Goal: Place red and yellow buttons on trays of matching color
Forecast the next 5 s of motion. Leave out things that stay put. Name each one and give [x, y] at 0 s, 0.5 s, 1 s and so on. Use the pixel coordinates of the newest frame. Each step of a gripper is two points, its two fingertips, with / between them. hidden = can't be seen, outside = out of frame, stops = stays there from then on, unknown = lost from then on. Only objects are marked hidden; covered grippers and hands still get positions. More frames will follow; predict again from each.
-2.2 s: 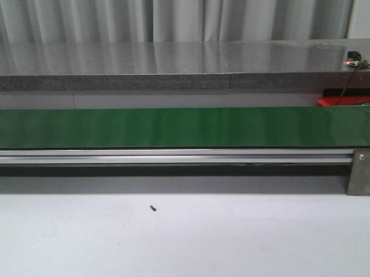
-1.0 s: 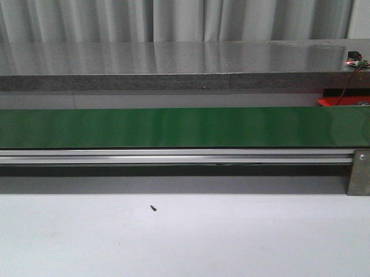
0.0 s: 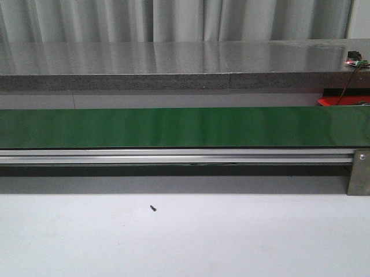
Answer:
yellow push button: hidden hidden hidden hidden [0, 116] [2, 112] [9, 110] [19, 110] [30, 110] [41, 110] [52, 110]

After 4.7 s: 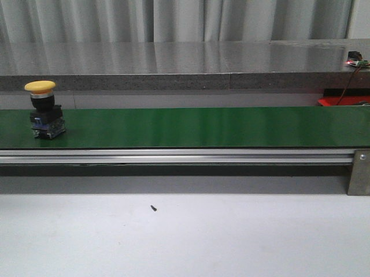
yellow push button: [45, 110] [57, 110] [70, 110] [82, 110] [93, 110] [106, 110] [119, 110] [129, 109] [139, 109] [150, 109] [161, 108]
yellow push button: hidden hidden hidden hidden hidden hidden [0, 113] [2, 109] [8, 107] [18, 107] [28, 107]
robot's right gripper: outside outside outside outside outside outside outside [312, 41]/[312, 41] [230, 64]/[256, 66] [169, 80]/[196, 80] [157, 91]/[183, 89]

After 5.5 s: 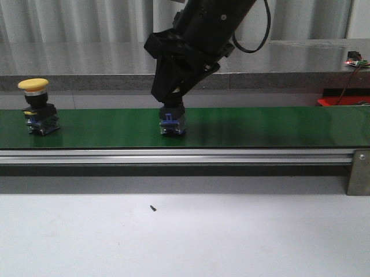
yellow push button: [172, 108] [246, 81] [319, 53] [363, 37] hidden hidden hidden hidden hidden hidden hidden
yellow push button: [39, 107] [51, 107] [63, 107] [75, 107] [87, 107] [98, 107] [110, 106] [122, 106] [132, 106] [143, 106] [154, 106]
robot's right gripper: [162, 97]/[179, 95] [190, 46]/[207, 47] [286, 23]/[304, 25] outside outside outside outside outside outside [359, 75]/outside [296, 56]/[323, 58]

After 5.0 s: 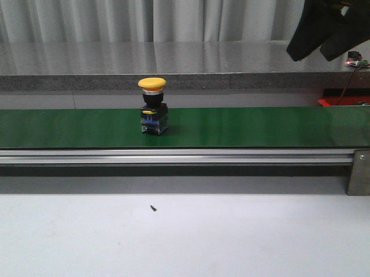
yellow push button: [154, 106] [167, 106] [179, 106] [192, 106] [201, 105] [263, 93] [363, 75] hidden hidden hidden hidden
robot's right gripper: [296, 56]/[323, 58] [240, 78]/[261, 76] [208, 92]/[226, 86] [190, 95]/[209, 89] [192, 98]/[206, 94] [238, 69]/[253, 68] [367, 58]/outside outside outside outside outside

